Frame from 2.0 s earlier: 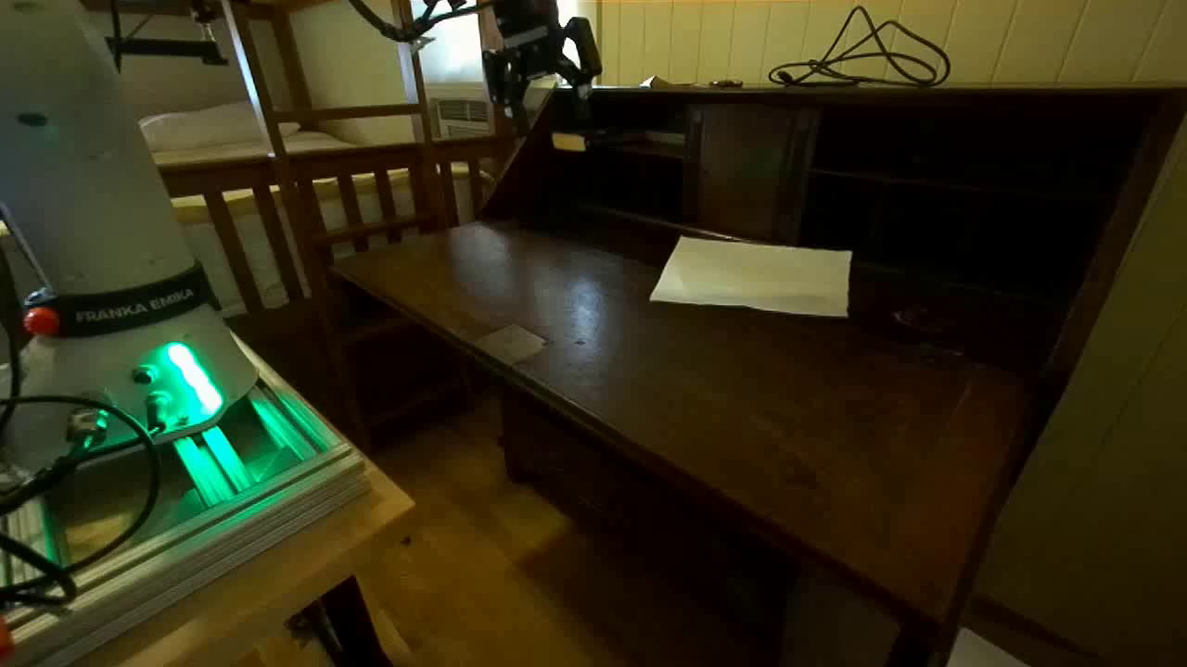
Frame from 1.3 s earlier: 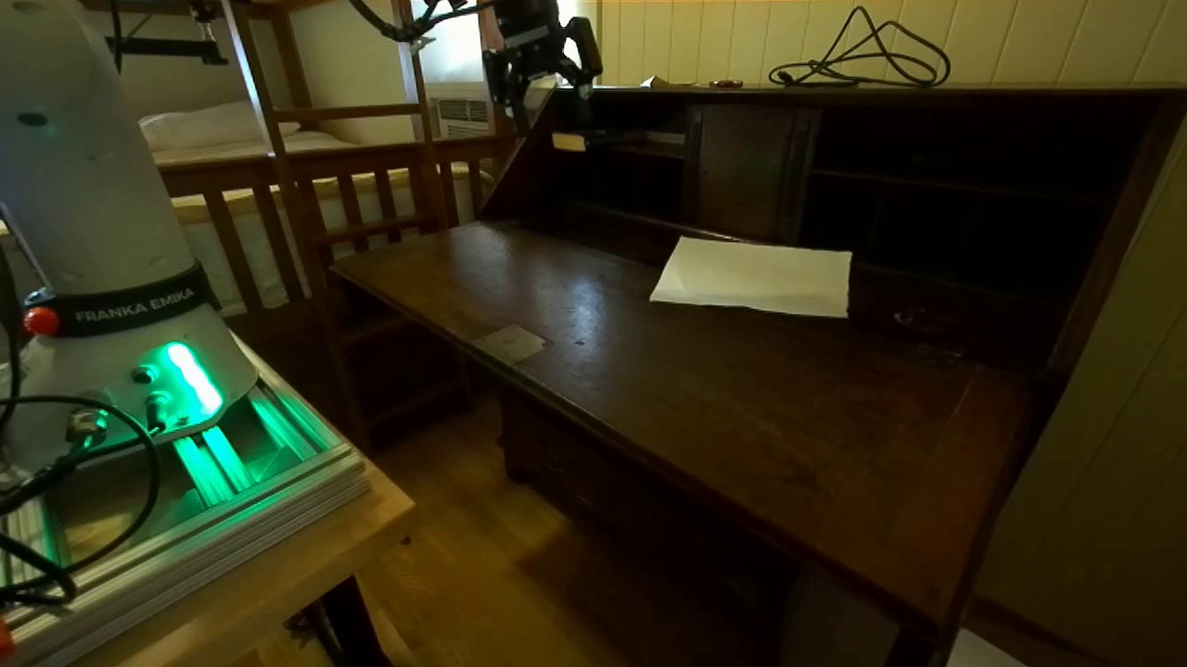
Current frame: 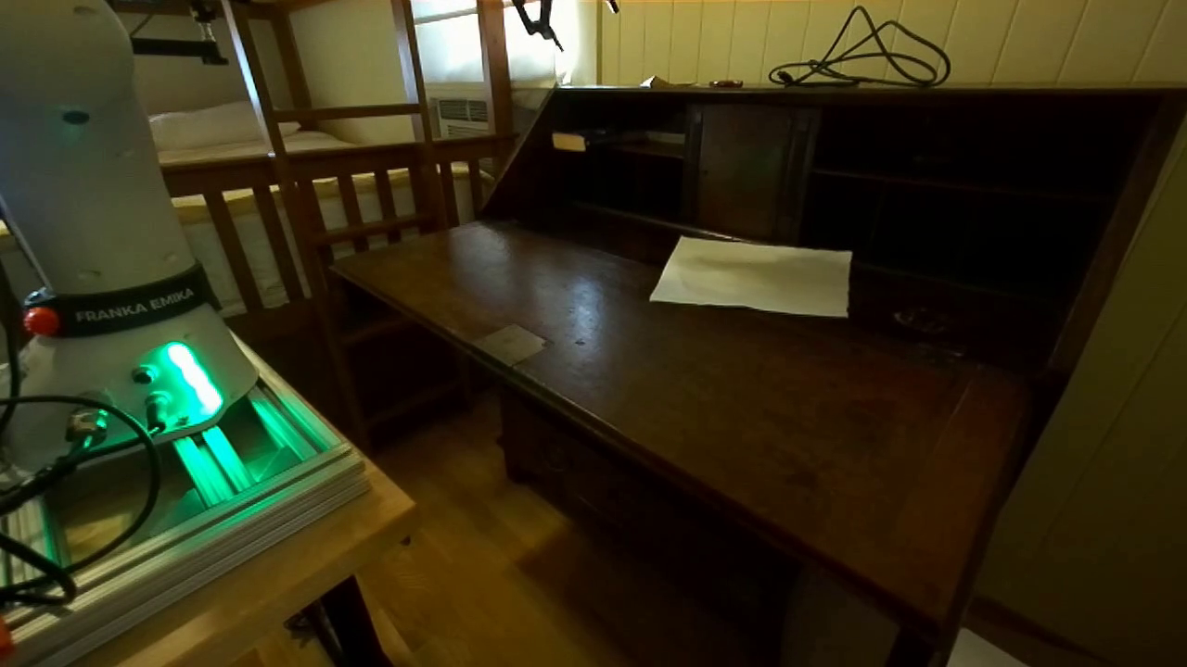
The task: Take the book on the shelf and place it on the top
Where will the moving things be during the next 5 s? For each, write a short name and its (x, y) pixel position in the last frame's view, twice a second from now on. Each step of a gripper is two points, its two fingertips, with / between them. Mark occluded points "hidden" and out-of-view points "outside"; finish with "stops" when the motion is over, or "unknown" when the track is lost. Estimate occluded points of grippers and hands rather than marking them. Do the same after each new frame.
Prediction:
gripper: (614, 12)/(565, 49) (558, 60)/(516, 88) (561, 110)/(528, 135) (577, 122)/(548, 145) (566, 112)/(541, 141) (555, 111)/(533, 146) (555, 116)/(535, 151) (555, 104)/(541, 142) (547, 109)/(540, 152) (557, 116)/(551, 160) (560, 120)/(553, 164)

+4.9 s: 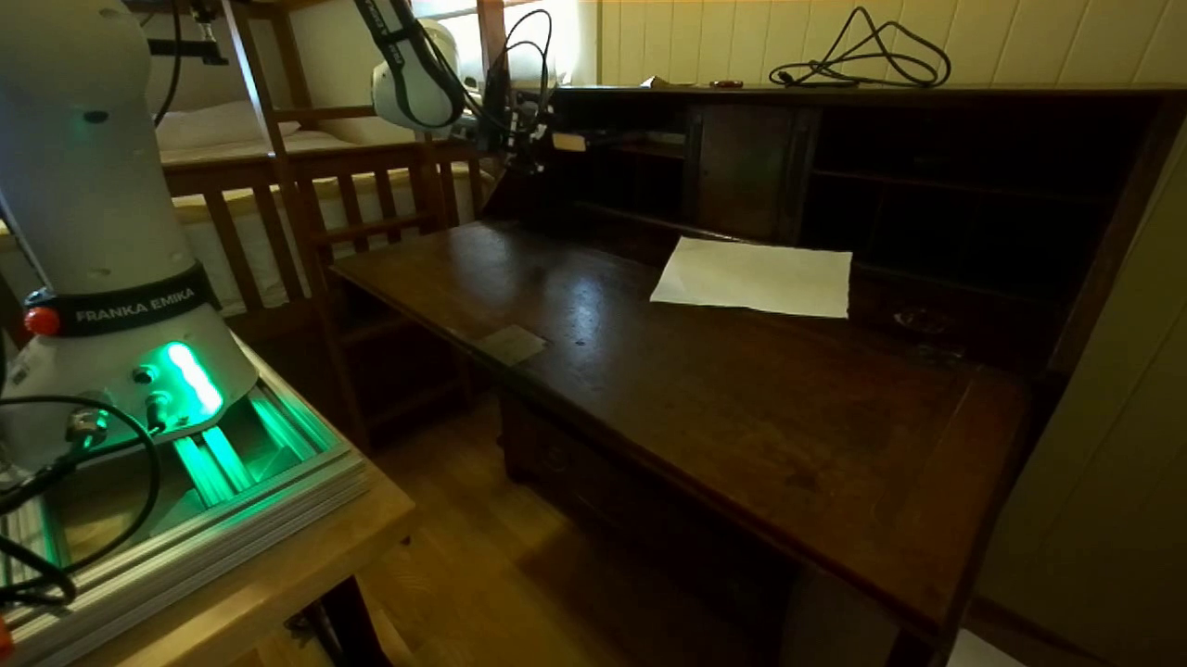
book with orange and dark cover: (593, 139) (593, 139) (593, 139) (593, 139) (596, 138) (594, 136) (586, 134) (583, 114) (588, 77) (597, 46) (606, 15)
gripper: (561, 120)/(554, 164) (562, 117)/(556, 161) (574, 122)/(570, 165) (580, 126)/(576, 167) (589, 131)/(587, 155) (587, 132)/(586, 146) (563, 130)/(560, 145) (567, 111)/(563, 127) (558, 42)/(555, 64) outside/(580, 3) (579, 6)/(578, 27)

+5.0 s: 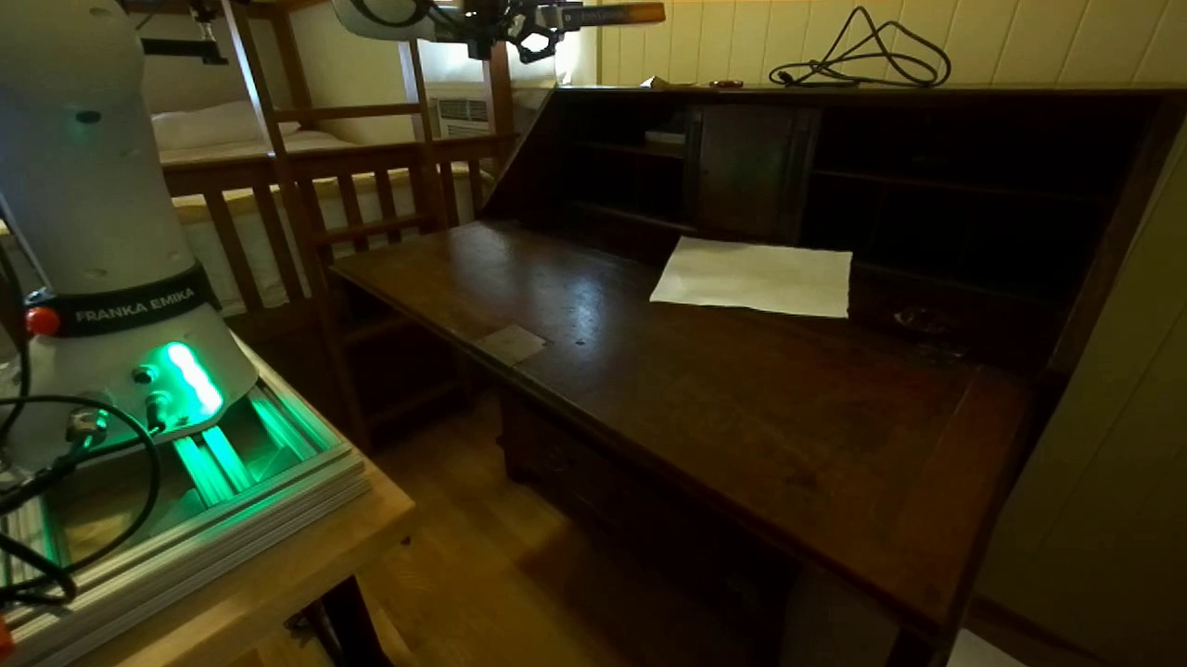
book with orange and dark cover: (606, 15) (605, 29) (608, 27) (595, 37) (598, 55) (608, 66) (606, 71) (605, 77) stops
gripper: (579, 6)/(578, 27) (577, 21)/(576, 41) (610, 14)/(610, 35) (569, 27)/(569, 46) (579, 47)/(579, 64) (591, 56)/(591, 73) (576, 68)/(575, 84) (593, 69)/(593, 85) (597, 69)/(596, 87) (579, 62)/(573, 103) (571, 61)/(560, 105)

